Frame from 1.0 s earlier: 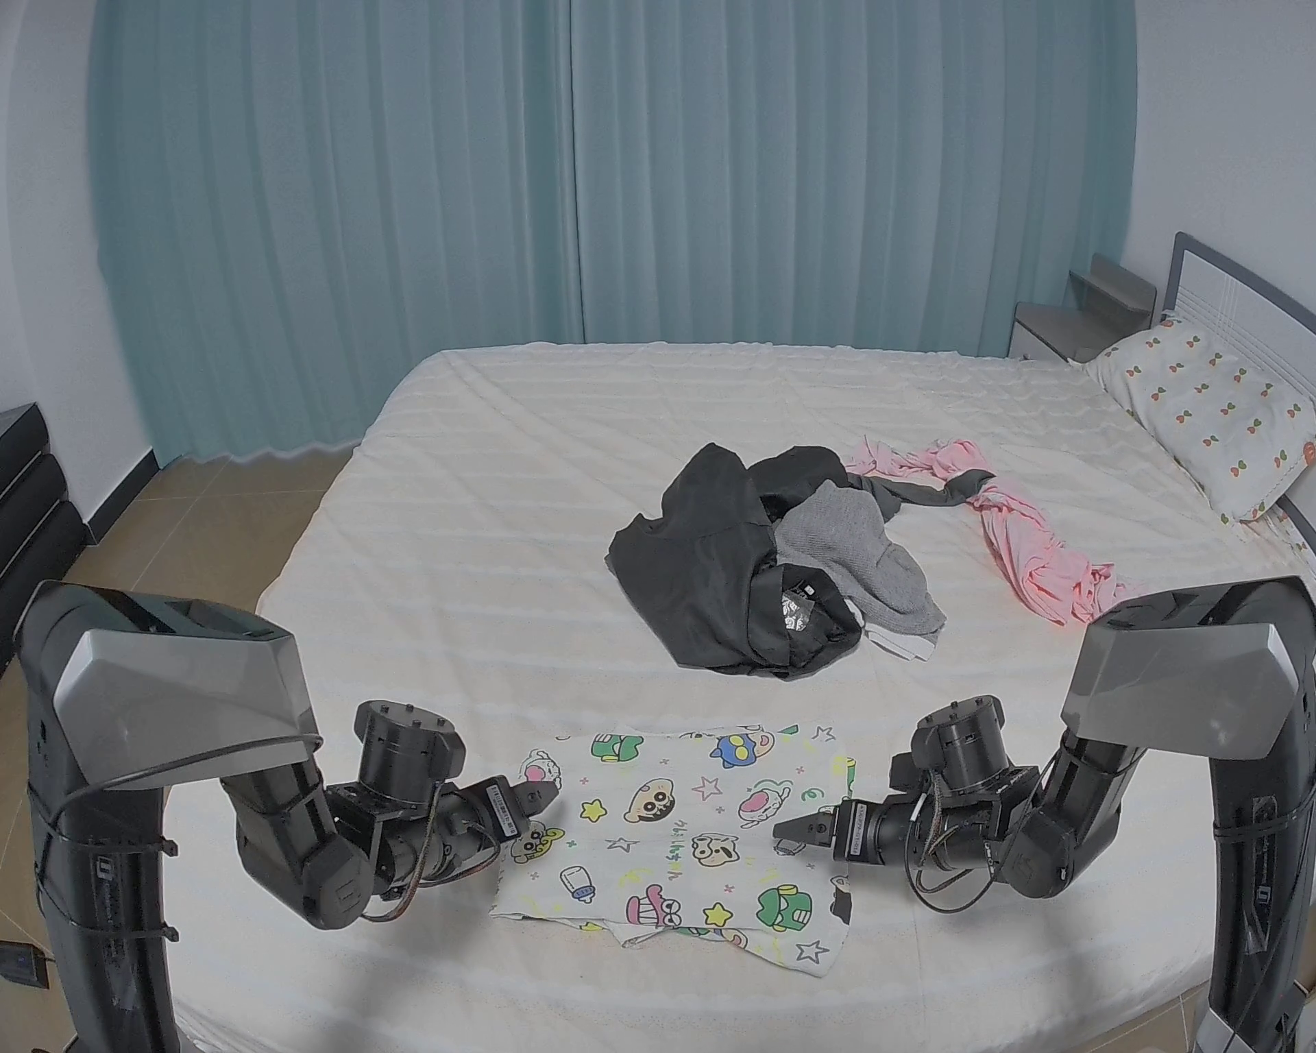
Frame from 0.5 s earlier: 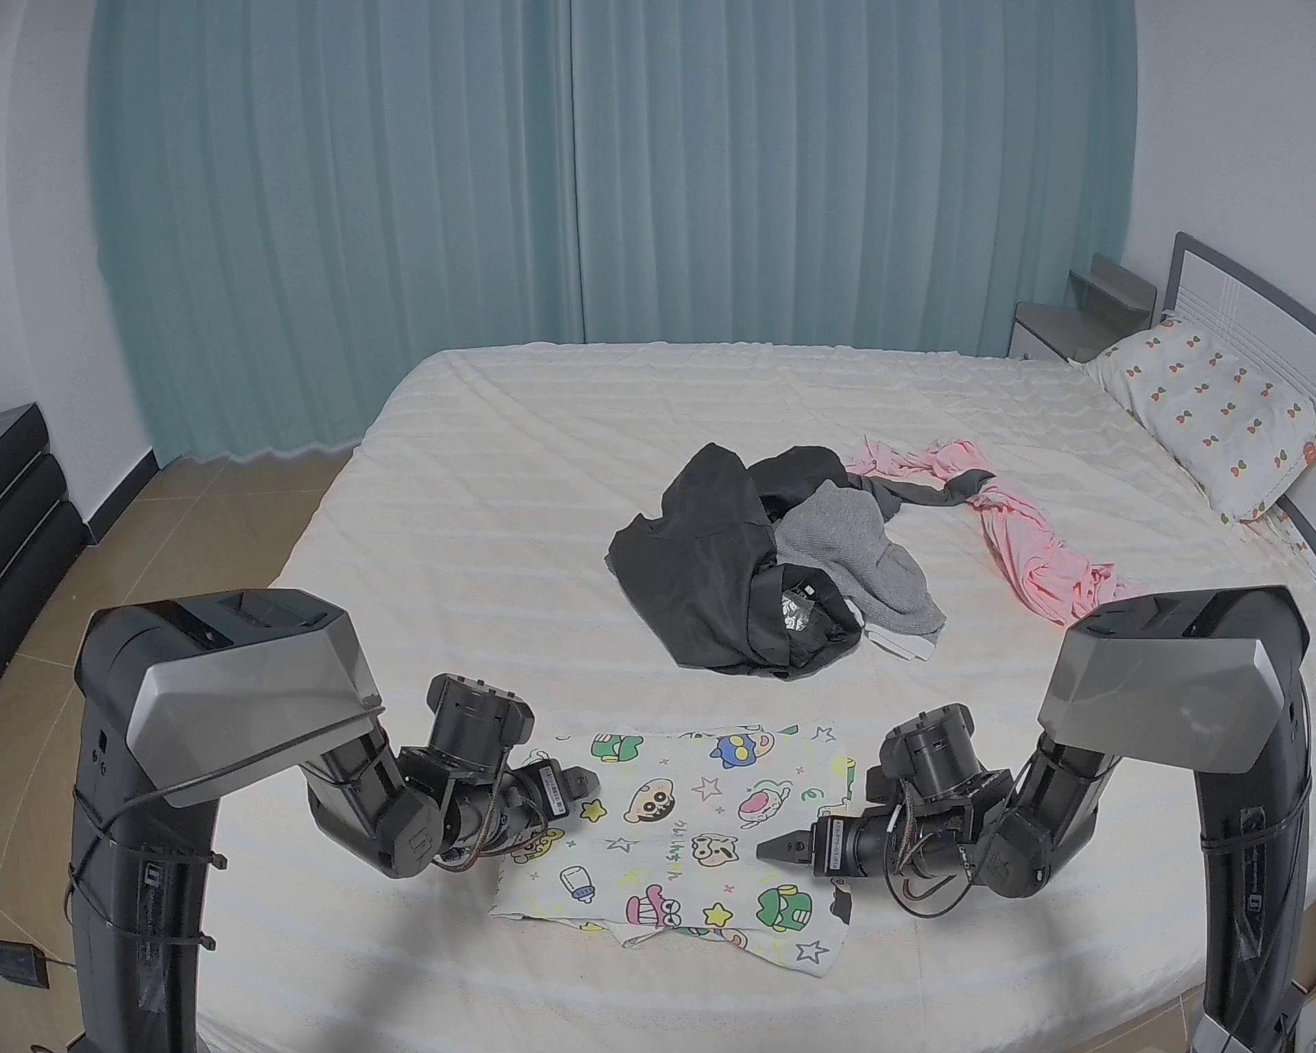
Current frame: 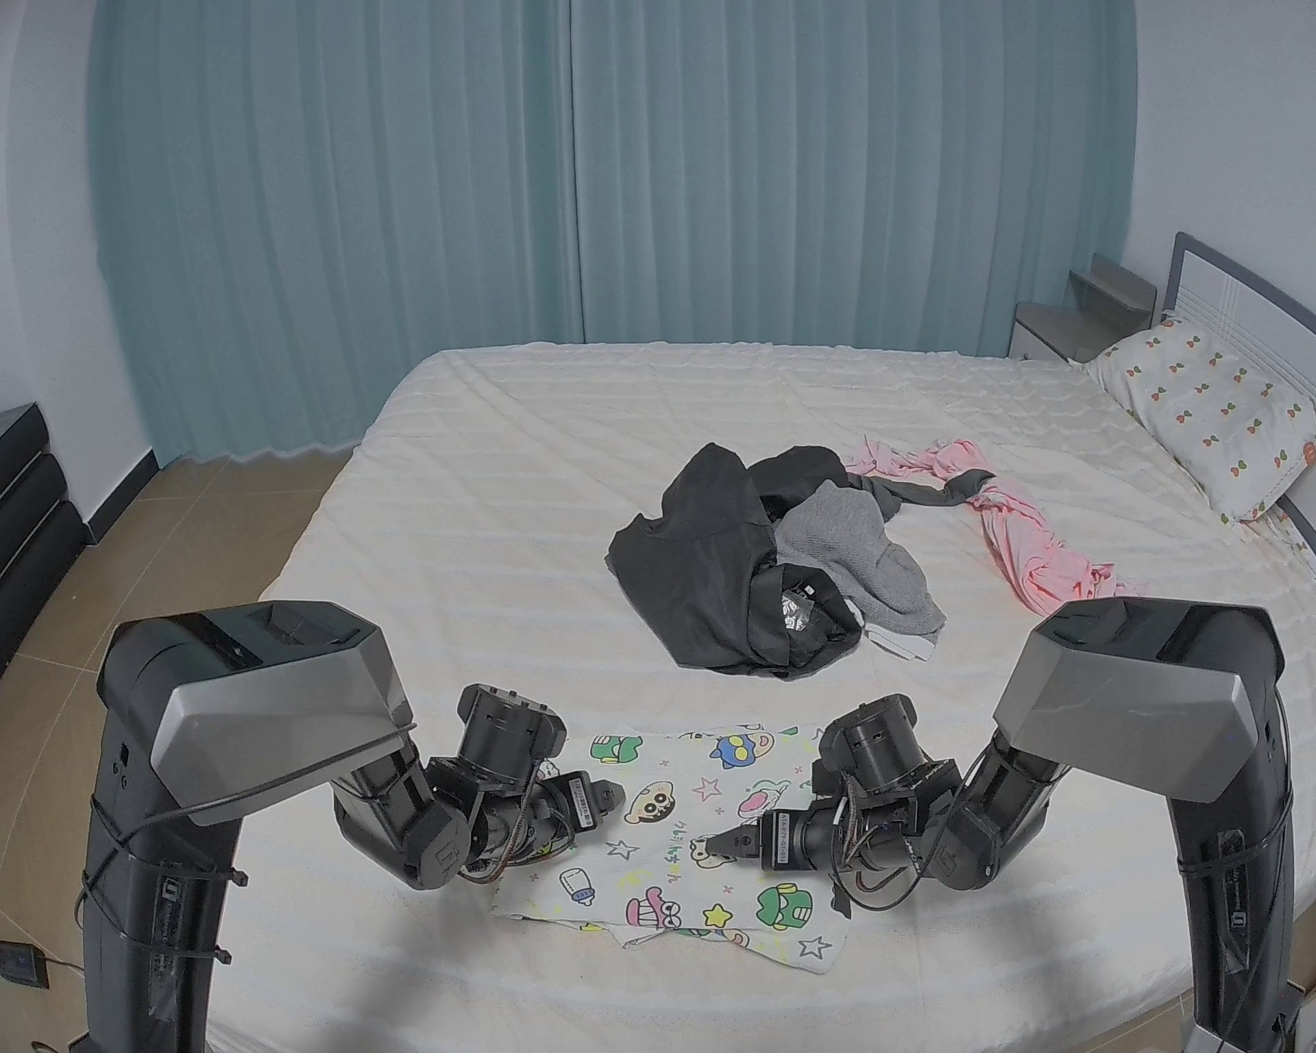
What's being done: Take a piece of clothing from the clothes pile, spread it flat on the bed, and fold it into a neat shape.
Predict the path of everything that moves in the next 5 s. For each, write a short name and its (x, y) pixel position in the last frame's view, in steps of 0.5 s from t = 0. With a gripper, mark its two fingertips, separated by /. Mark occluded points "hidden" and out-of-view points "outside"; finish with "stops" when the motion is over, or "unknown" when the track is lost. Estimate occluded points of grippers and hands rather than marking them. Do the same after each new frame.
white cartoon-print garment: (681, 839) (672, 843) (677, 843) (684, 836) (691, 827) (715, 815) (735, 806) (739, 806) (738, 818) (732, 841) (726, 856)
robot's left gripper: (538, 815)/(612, 796) (564, 817)/(570, 816) (577, 815)/(583, 814) (579, 805)/(585, 802) (591, 785)/(596, 783) (614, 776)/(619, 774) (631, 773)/(637, 771) (632, 771)/(638, 769) (623, 785)/(628, 783) (606, 821)/(612, 819) (523, 868)/(618, 851)
robot's right gripper: (711, 842)/(788, 846) (746, 835)/(751, 836) (753, 826)/(757, 827) (751, 813)/(756, 814) (756, 795)/(761, 796) (774, 773)/(779, 774) (796, 761)/(801, 762) (801, 761)/(805, 763) (799, 775)/(803, 777) (803, 823)/(811, 824) (809, 881)/(891, 876)

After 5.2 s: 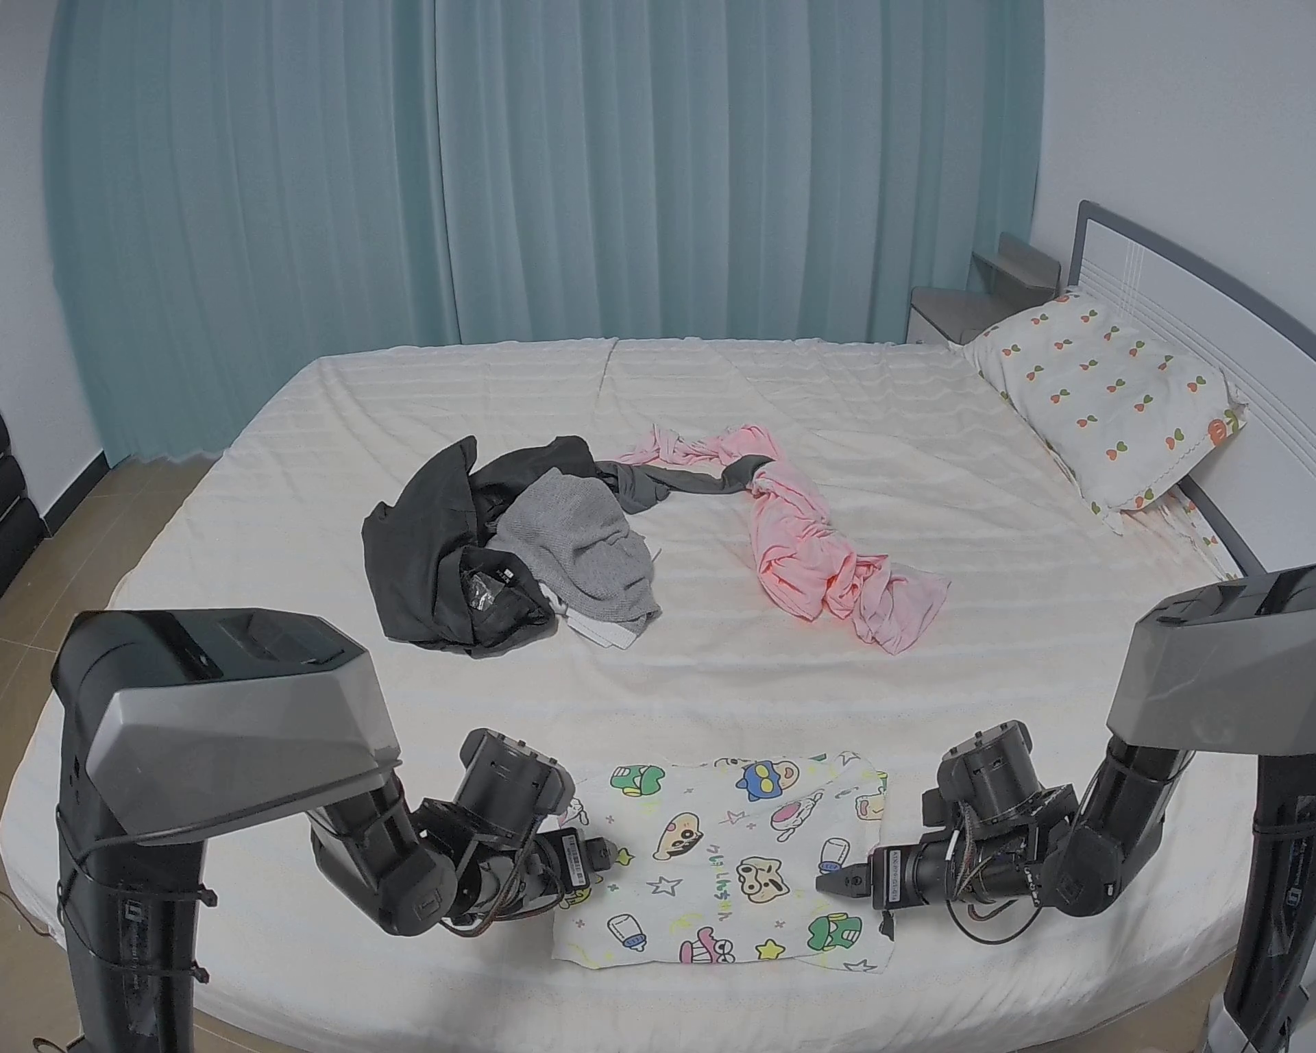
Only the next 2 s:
robot's left gripper: (506, 863)/(601, 845) (424, 726)/(518, 686) (217, 679)/(314, 641) (1, 789)/(67, 769) (61, 874)/(153, 925)
robot's right gripper: (825, 874)/(907, 869) (922, 727)/(1005, 731) (1154, 713)/(1215, 716) (1271, 825)/outside (1246, 877)/outside

